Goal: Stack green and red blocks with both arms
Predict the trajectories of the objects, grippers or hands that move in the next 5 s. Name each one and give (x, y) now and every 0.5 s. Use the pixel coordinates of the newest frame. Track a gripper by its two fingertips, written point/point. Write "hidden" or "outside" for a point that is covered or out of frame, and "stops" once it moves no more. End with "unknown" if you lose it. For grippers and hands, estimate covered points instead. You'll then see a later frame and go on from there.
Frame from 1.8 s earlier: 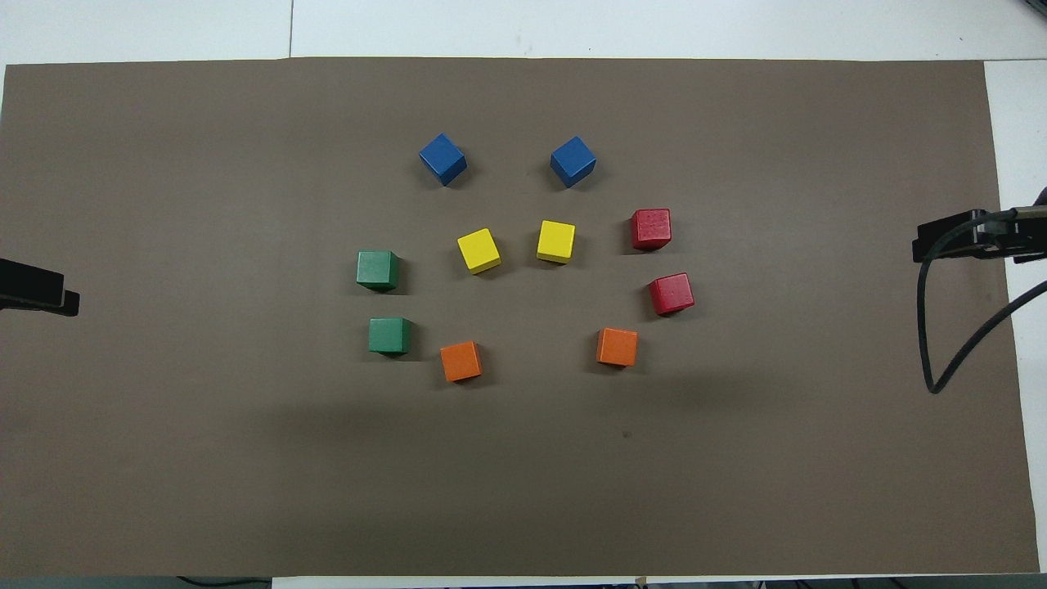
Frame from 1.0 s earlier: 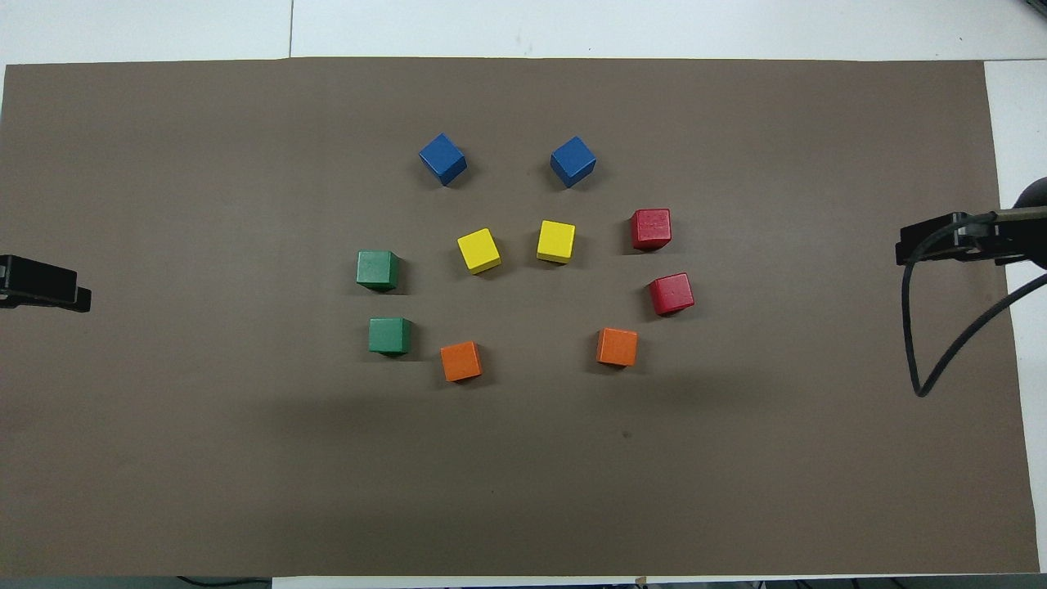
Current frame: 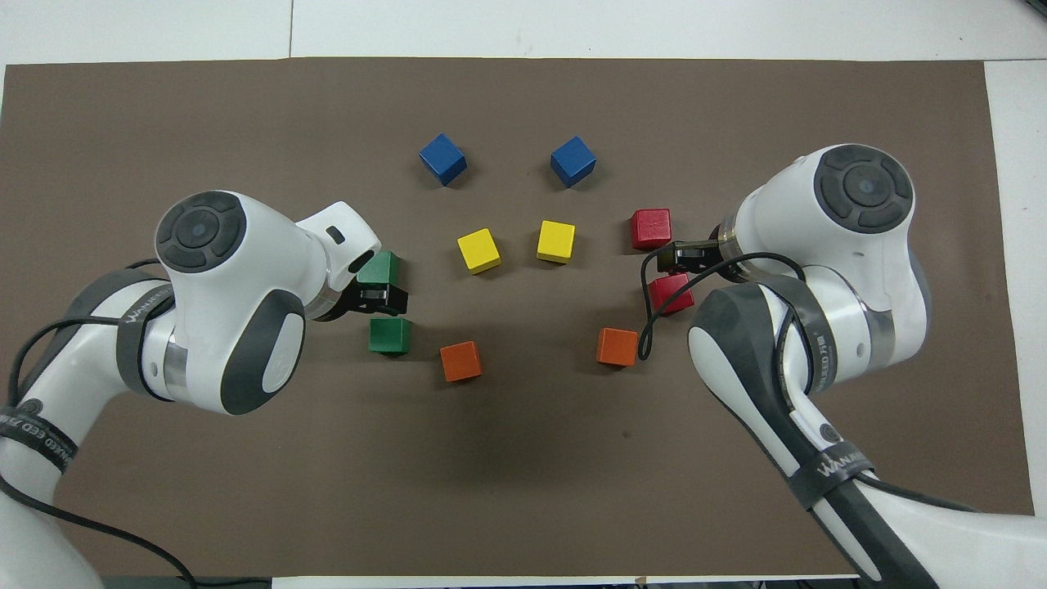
green block: (388, 335) (388, 335) (388, 335) (390, 335) (394, 335) (370, 316) (213, 311) (120, 330) (131, 337) (143, 342) (146, 340)
red block: (671, 294) (671, 294) (671, 294) (671, 294) (707, 269) (814, 227) (816, 234) (810, 237) hidden hidden hidden
robot's left gripper: (391, 304)/(329, 301) (405, 316)/(346, 313) (412, 324)/(354, 322) (426, 332)/(370, 331) (413, 331)/(381, 330) (392, 312)/(359, 314) (245, 303)/(207, 306) (143, 325)/(107, 325) (158, 337)/(123, 338) stops
robot's right gripper: (741, 266)/(676, 266) (717, 268)/(656, 269) (707, 284)/(649, 286) (696, 302)/(654, 303) (730, 280)/(696, 281) (830, 240)/(795, 241) (833, 247)/(800, 247) (841, 247)/(791, 248) (873, 220)/(810, 222) (747, 184)/(677, 187) (695, 201)/(634, 200)

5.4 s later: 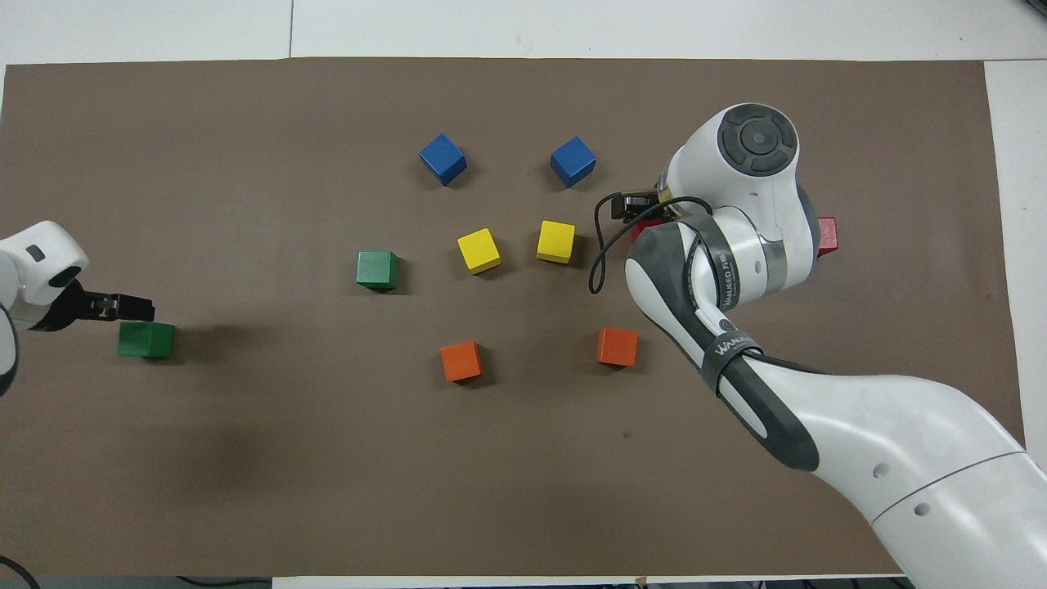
green block: (376, 270) (376, 270) (376, 270) (376, 270) (378, 271) (372, 269) (342, 268) (160, 284) (93, 326) (113, 339) (118, 341)
red block: (651, 229) hidden hidden (828, 201) (826, 215) (827, 222) stops
robot's left gripper: (147, 312)/(85, 312) (224, 240)/(156, 238) (349, 239)/(288, 235) (393, 245)/(336, 241) (410, 266)/(355, 260) (400, 269)/(368, 266) (376, 261)/(343, 260) (180, 280)/(142, 279) (121, 325)/(85, 323) (139, 338)/(104, 335) (143, 339)/(109, 336)
robot's right gripper: (687, 215)/(630, 215) (676, 233)/(637, 232) (803, 196)/(765, 197) (846, 199)/(810, 200) (845, 215)/(810, 216) (847, 224)/(813, 224) (845, 230)/(810, 230) (846, 231)/(809, 232) (862, 225)/(801, 227) (938, 221)/(855, 229) (978, 265)/(888, 274)

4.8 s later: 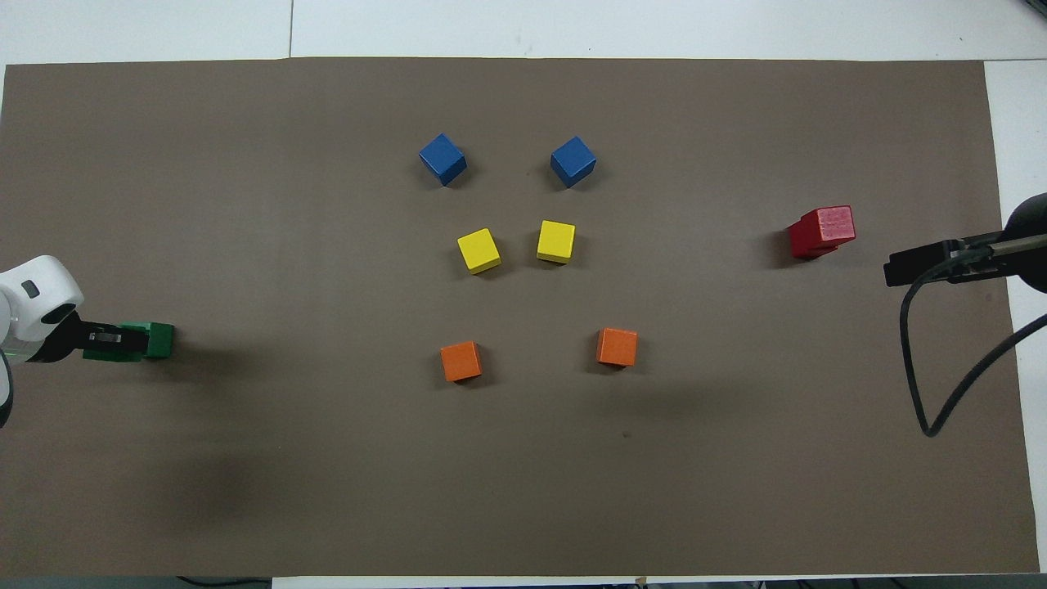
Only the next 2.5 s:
robot's left gripper: (140, 339)/(105, 337) (145, 339)/(111, 336) (151, 339)/(93, 334) (87, 302)/(18, 298) (49, 256)/outside (50, 288)/outside

